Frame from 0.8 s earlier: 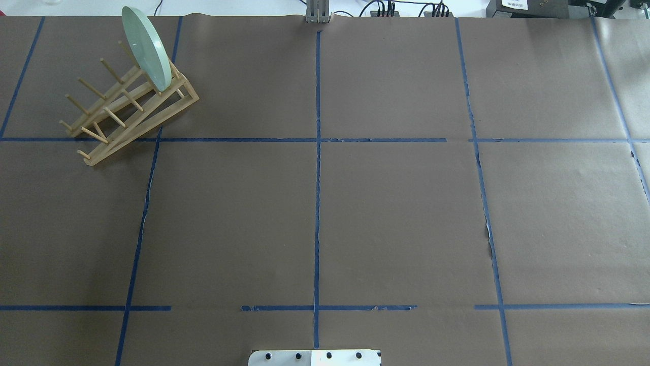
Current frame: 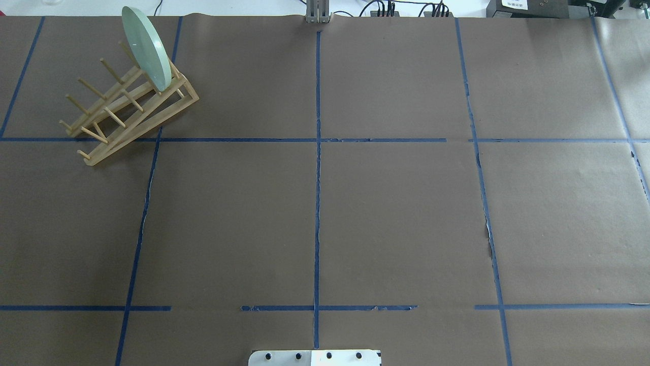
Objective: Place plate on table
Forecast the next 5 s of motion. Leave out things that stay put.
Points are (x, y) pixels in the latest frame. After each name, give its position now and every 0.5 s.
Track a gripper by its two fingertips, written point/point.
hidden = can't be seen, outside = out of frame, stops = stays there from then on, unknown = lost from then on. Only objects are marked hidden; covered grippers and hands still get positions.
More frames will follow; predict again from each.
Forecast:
pale green plate: (146, 48) (146, 48) (146, 48) (146, 48) (146, 48) (145, 47) (140, 39) (136, 17) (172, 16) (221, 68) (239, 165)
black robot gripper: outside outside outside (35, 30)/(35, 23) (104, 30)/(102, 24) (130, 34)/(129, 28) (123, 15)/(127, 10) outside outside (242, 46)/(251, 43) (263, 148)/(271, 146)

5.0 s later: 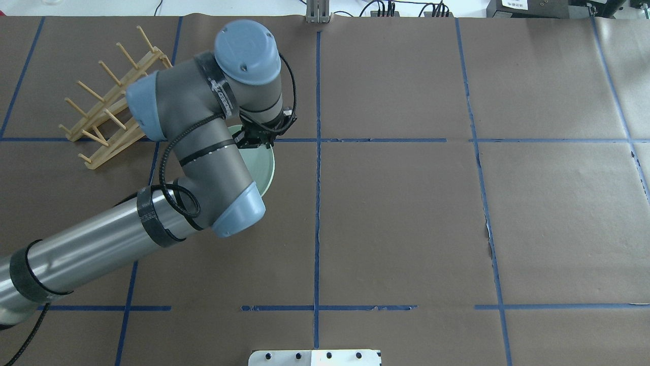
pale green plate: (239, 165) (227, 211) stops
black robot gripper: (263, 148)/(271, 146) (254, 186)/(259, 181) (251, 163)/(260, 160) (206, 120)/(216, 114) outside outside outside outside outside outside outside

